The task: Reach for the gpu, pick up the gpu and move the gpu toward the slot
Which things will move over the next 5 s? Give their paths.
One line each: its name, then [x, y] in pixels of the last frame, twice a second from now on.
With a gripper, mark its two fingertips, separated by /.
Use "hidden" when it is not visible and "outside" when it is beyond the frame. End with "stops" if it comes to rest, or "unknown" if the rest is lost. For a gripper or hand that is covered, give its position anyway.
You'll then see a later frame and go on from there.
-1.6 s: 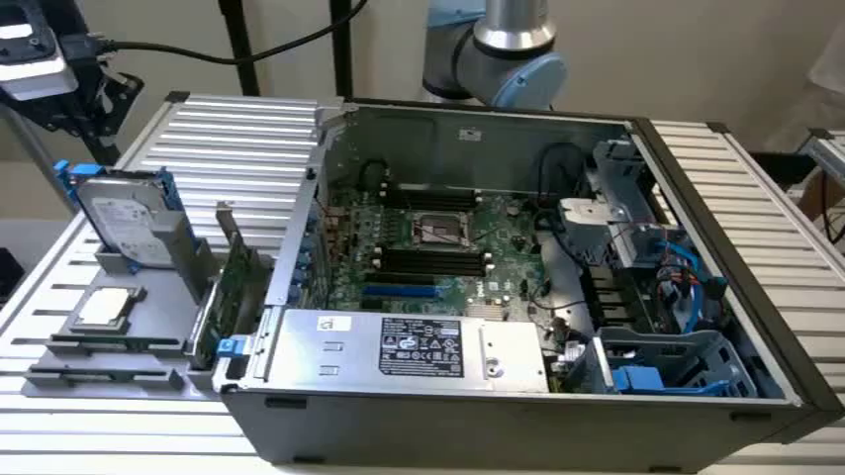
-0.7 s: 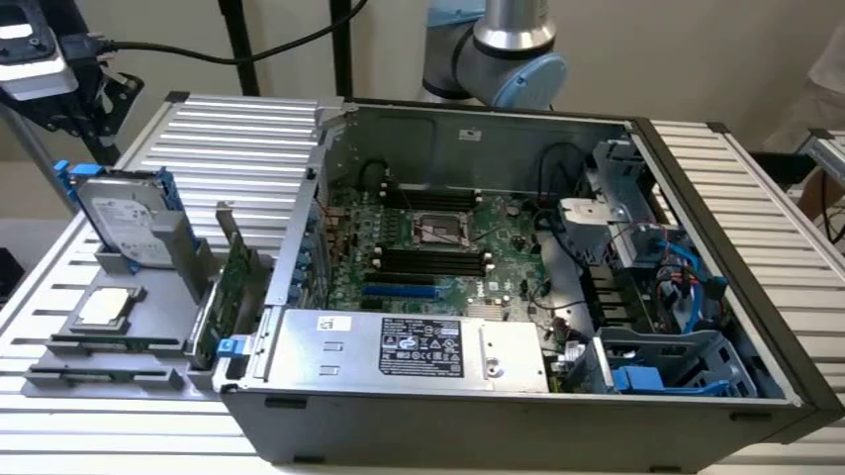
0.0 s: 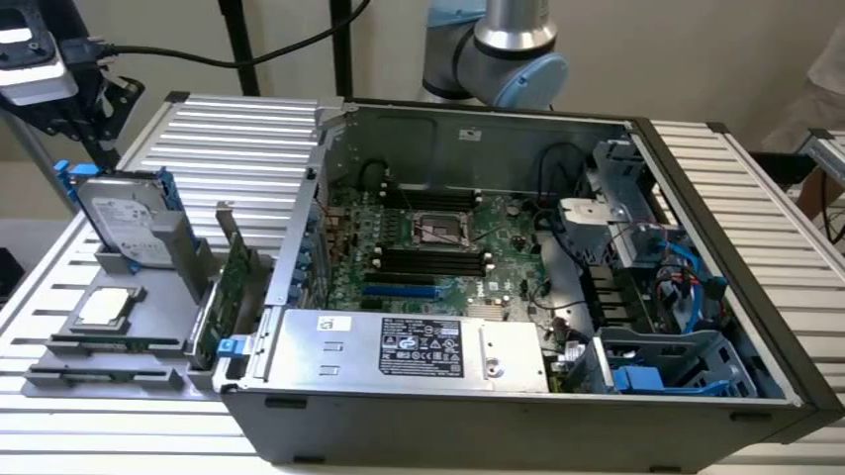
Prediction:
black two-finger gripper: [104, 169]/[115, 165] [110, 178]/[121, 174] [120, 186]/[132, 183] [137, 194]/[149, 191] [153, 202]/[165, 199] [170, 210]/[182, 207] [174, 213]/[186, 211] [174, 214]/[186, 211] [173, 214]/[187, 212] stops

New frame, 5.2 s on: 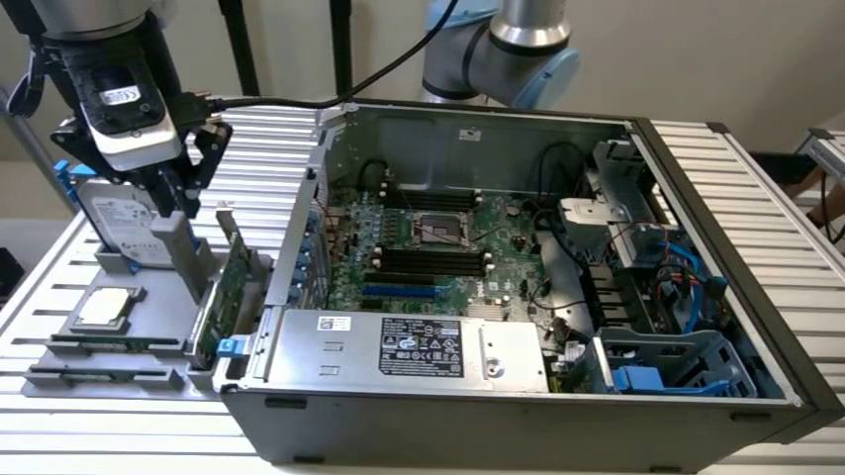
black two-finger gripper: [165, 216]/[194, 216] [165, 230]/[195, 230] [166, 242]/[199, 242] [168, 255]/[205, 255] [176, 262]/[213, 262] [185, 270]/[222, 269] [194, 278]/[231, 277] [197, 283]/[234, 282] [199, 288]/[235, 286] [201, 292]/[237, 291] [203, 296]/[238, 295]

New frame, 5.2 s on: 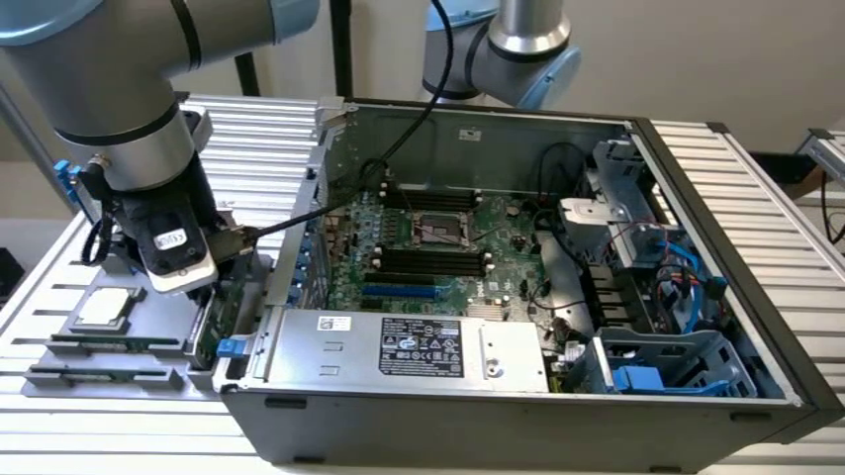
black two-finger gripper: [203, 298]/[239, 297] [204, 299]/[238, 298] [205, 300]/[237, 299] [206, 300]/[236, 300] [207, 301]/[234, 301] [208, 300]/[231, 300] [209, 300]/[228, 300] [209, 299]/[225, 299] [207, 296]/[223, 296] [204, 292]/[220, 292] [199, 287]/[217, 287]

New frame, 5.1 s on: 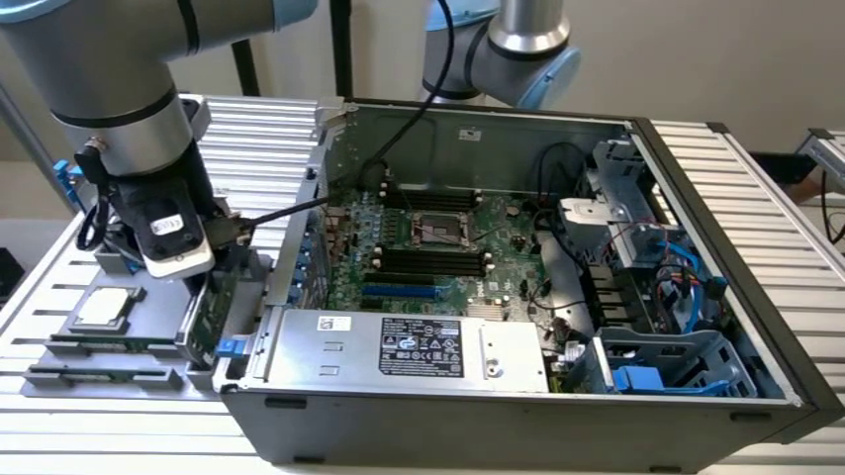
green graphics card (GPU): [211, 289] [208, 282] [206, 273] [206, 262] [210, 251] [217, 239] [227, 226] [244, 210] [268, 207] [293, 206] [321, 206]
black two-finger gripper: [198, 286]/[216, 286] [195, 274]/[215, 274] [193, 261]/[214, 261] [195, 246]/[216, 246] [198, 230]/[220, 231] [202, 214]/[225, 216] [212, 197]/[236, 200] [230, 178]/[256, 181] [257, 173]/[283, 175] [285, 171]/[311, 173] [315, 170]/[339, 172]

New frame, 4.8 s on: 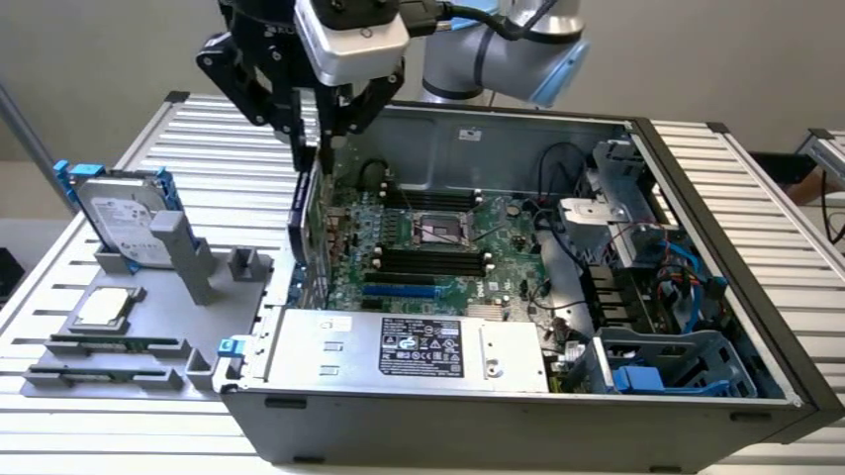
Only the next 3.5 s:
green graphics card (GPU): [309, 206] [339, 206] [368, 206] [398, 204] [427, 201] [450, 198] [465, 194] [472, 191]
black two-finger gripper: [302, 170]/[327, 172] [333, 171]/[356, 172] [362, 172]/[384, 173] [391, 172]/[412, 174] [419, 172]/[440, 173] [440, 169]/[462, 171] [456, 166]/[478, 168] [463, 163]/[486, 164]

